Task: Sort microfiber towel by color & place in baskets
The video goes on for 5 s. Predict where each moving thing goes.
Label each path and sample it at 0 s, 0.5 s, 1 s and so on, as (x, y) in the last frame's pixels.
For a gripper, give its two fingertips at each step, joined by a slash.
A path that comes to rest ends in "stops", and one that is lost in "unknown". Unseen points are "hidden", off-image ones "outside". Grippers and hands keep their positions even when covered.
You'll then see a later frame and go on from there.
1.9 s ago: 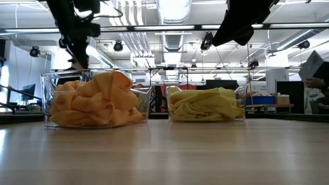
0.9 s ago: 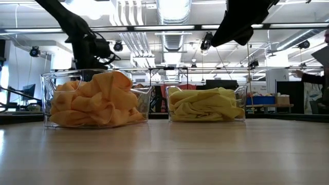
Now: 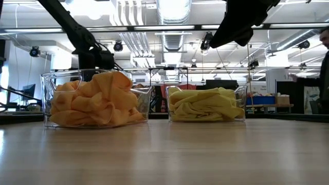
orange microfiber towel: hidden hidden (93, 94) (96, 66) (88, 29) (101, 25) (111, 36) (117, 45) (122, 58) (125, 65) (127, 73)
robot's left gripper: (86, 105)/(91, 108) (87, 112)/(88, 112) (90, 94)/(90, 94) (94, 48)/(94, 48) (90, 10)/(90, 10) outside (106, 10)/(106, 10) (112, 22)/(112, 22) (120, 35)/(120, 35) (126, 45)/(126, 45) (122, 56)/(122, 56)
robot's right gripper: (214, 46)/(214, 46) (215, 49)/(215, 49) (216, 52)/(216, 52) (217, 53)/(217, 53) (217, 53)/(217, 53) (215, 51)/(215, 51) (216, 53)/(216, 53) stops

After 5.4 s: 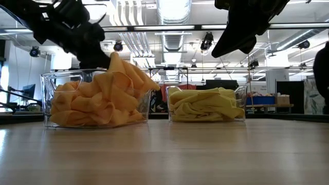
orange microfiber towel: (129, 79) (125, 83) (123, 83) (124, 82) (124, 83) (124, 84) (125, 88) (126, 93) stops
robot's left gripper: (116, 66)/(116, 66) (103, 81)/(103, 81) (100, 83)/(100, 82) (92, 73)/(93, 69) (121, 39)/(121, 32) (126, 67)/(126, 67) (124, 81)/(124, 81) (123, 99)/(123, 99) (123, 104)/(123, 104) (123, 91)/(123, 90) (122, 71)/(123, 68)

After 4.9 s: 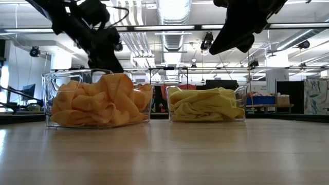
robot's left gripper: (121, 77)/(122, 75) (119, 32)/(119, 27) (102, 6)/outside (98, 3)/outside (98, 10)/(96, 7) (95, 13)/(94, 11) (96, 19)/(95, 16) (98, 13)/(96, 11) (100, 17)/(98, 15) stops
robot's right gripper: (214, 52)/(214, 52) (214, 44)/(214, 44) (239, 55)/(239, 55) (314, 73)/(314, 74) outside outside outside outside outside outside outside

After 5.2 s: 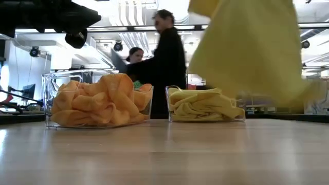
yellow microfiber towel: (252, 51) (218, 28) (203, 52) (204, 69) (200, 73) (196, 80) (198, 86) (198, 88) (198, 87) (198, 86) (197, 84)
robot's left gripper: (100, 18)/(98, 15) (100, 16)/(99, 14) (101, 18)/(99, 16) (101, 19)/(100, 17) (102, 24)/(101, 22) (104, 26)/(103, 24) stops
robot's right gripper: outside outside (205, 11)/(205, 11) (207, 42)/(207, 42) (196, 50)/(196, 50) (194, 70)/(194, 70) (199, 84)/(199, 84) (200, 89)/(200, 89) (200, 89)/(200, 89) (200, 90)/(203, 90) (205, 77)/(211, 79)

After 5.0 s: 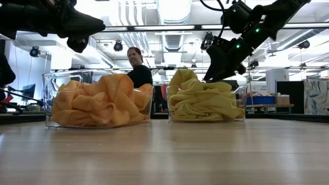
yellow microfiber towel: (197, 84) (197, 84) (198, 86) (198, 90) (198, 92) (198, 91) stops
robot's left gripper: (104, 27)/(103, 25) (104, 27)/(103, 25) (105, 30)/(104, 28) (105, 31)/(104, 29) (105, 31)/(104, 29) (105, 31)/(104, 29) (105, 31)/(104, 29) (102, 20)/(101, 18) (81, 3)/(79, 0) (74, 21)/(72, 19) (76, 30)/(75, 28)
robot's right gripper: (205, 77)/(211, 79) (188, 55)/(192, 57) (184, 68)/(185, 68) (186, 87)/(186, 87) (185, 94)/(185, 94) (184, 89)/(185, 89) (185, 81)/(187, 82) (192, 59)/(196, 61) (210, 22)/(210, 27) (240, 21)/(237, 27) (256, 23)/(252, 29)

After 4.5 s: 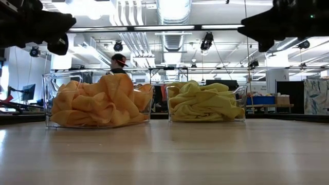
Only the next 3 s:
robot's left gripper: (74, 21)/(72, 19) (76, 30)/(75, 28) (78, 34)/(76, 32) (79, 36)/(77, 34) (79, 37)/(77, 35) (80, 39)/(78, 37) (80, 41)/(78, 39)
robot's right gripper: (240, 21)/(237, 27) (256, 23)/(252, 29) (256, 29)/(252, 34) (256, 32)/(252, 37) stops

